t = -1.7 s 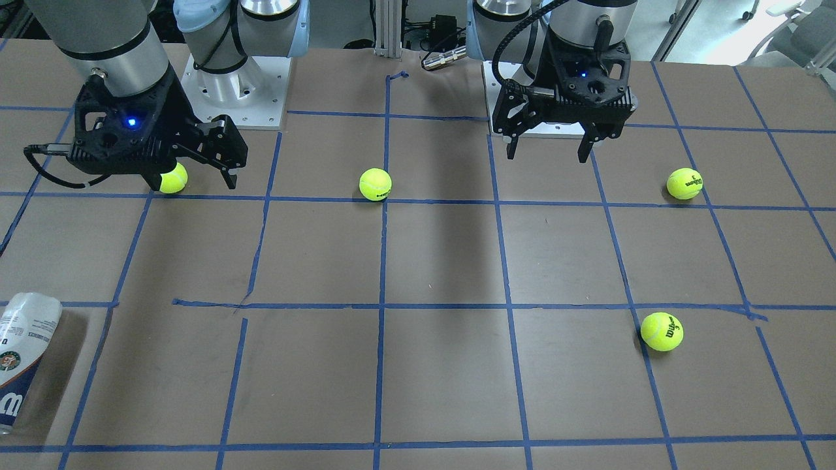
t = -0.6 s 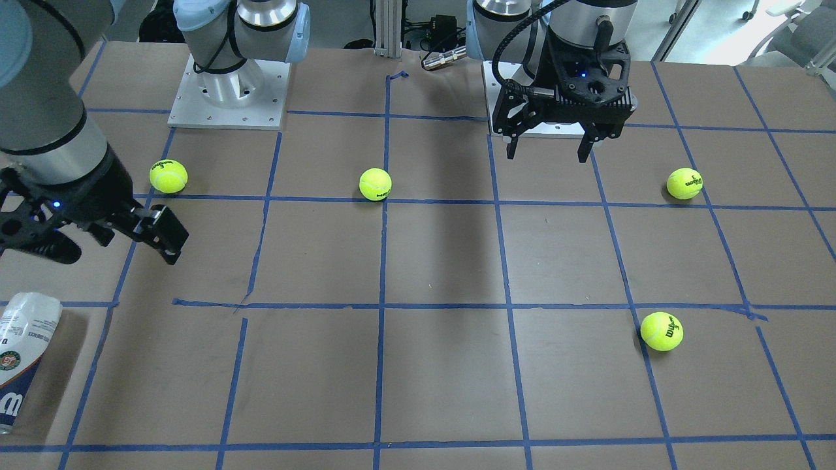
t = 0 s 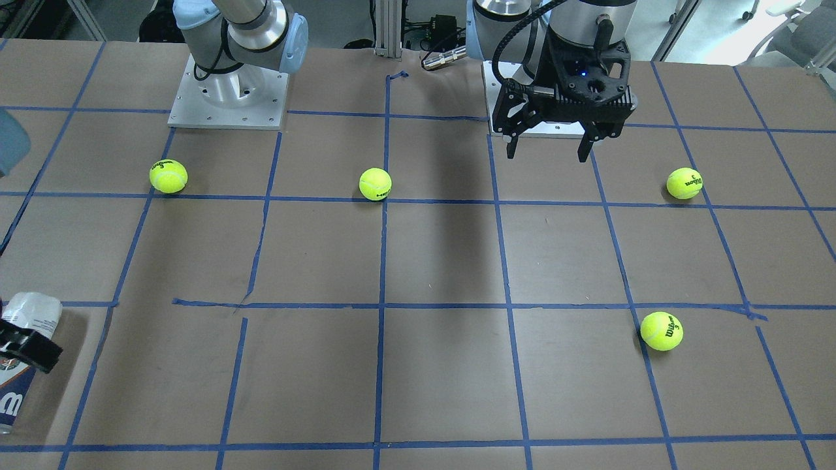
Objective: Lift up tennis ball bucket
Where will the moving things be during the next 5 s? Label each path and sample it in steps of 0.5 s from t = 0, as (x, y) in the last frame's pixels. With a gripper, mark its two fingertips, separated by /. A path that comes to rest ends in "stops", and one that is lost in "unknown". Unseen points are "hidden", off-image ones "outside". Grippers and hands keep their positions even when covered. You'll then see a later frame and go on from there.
clear tennis ball can: (18, 360) (18, 360) (18, 360) (18, 360) (18, 360) (16, 358) (40, 358) (100, 360) (160, 363) (234, 340) (298, 326)
robot's right gripper: (54, 363)/outside outside (5, 420)/outside (13, 420)/outside (21, 419)/outside (24, 419)/outside (11, 416)/outside (60, 415)/(2, 433) (198, 381)/(148, 418) (315, 335)/(296, 378) (386, 290)/(393, 328)

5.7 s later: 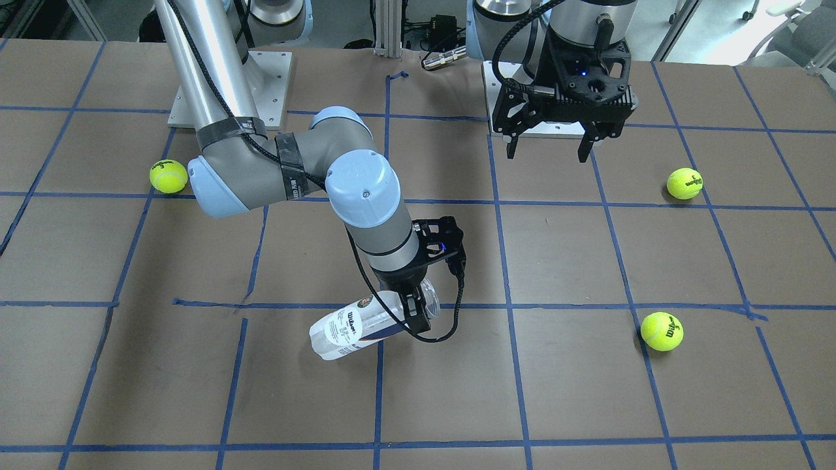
clear tennis ball can: (375, 321) (390, 327) (392, 328) (392, 328) (392, 328) (392, 328) (392, 328) (386, 329) (379, 331) (387, 333) (422, 338)
robot's left gripper: (577, 159)/(512, 157) (577, 159)/(512, 157) (578, 162)/(513, 159) (548, 190)/(487, 184) (504, 254)/(459, 247) (474, 300)/(440, 296) (450, 306)/(423, 305) (432, 307)/(423, 307) (420, 305)/(416, 305) (397, 307)/(395, 307) (415, 317)/(412, 317)
robot's right gripper: (415, 284)/(424, 322) (427, 280)/(436, 325) (409, 295)/(405, 343) (344, 297)/(322, 349) (306, 256)/(271, 307) (288, 224)/(232, 261) (253, 197)/(185, 216) (239, 187)/(170, 199) (237, 187)/(168, 198) (236, 198)/(167, 209) (237, 202)/(170, 213)

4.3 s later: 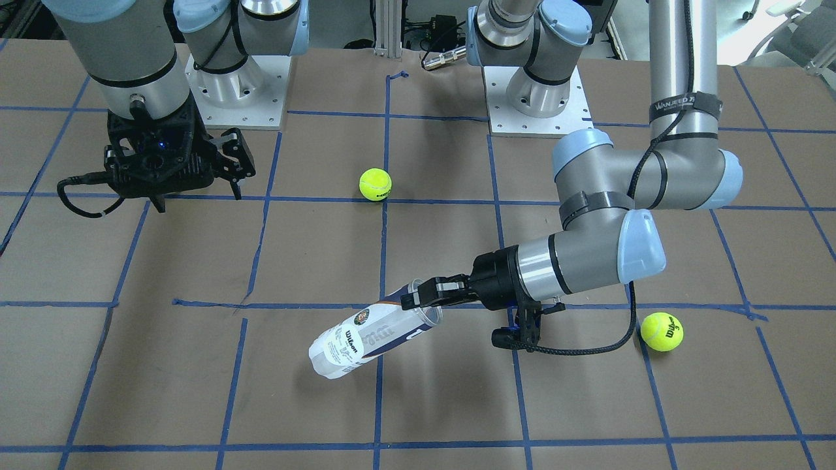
clear tennis ball can: (375, 332) (409, 336) (444, 341) (463, 345) (459, 347) (441, 347) (433, 348) (427, 348) stops
robot's left gripper: (405, 304)/(402, 304) (408, 319)/(405, 318) (439, 306)/(435, 305) (470, 312)/(467, 312) (458, 317)/(454, 316) (437, 315)/(433, 314) (420, 314)/(417, 313) (428, 322)/(397, 317) (440, 324)/(371, 311) (465, 239)/(394, 226) (532, 179)/(468, 170)

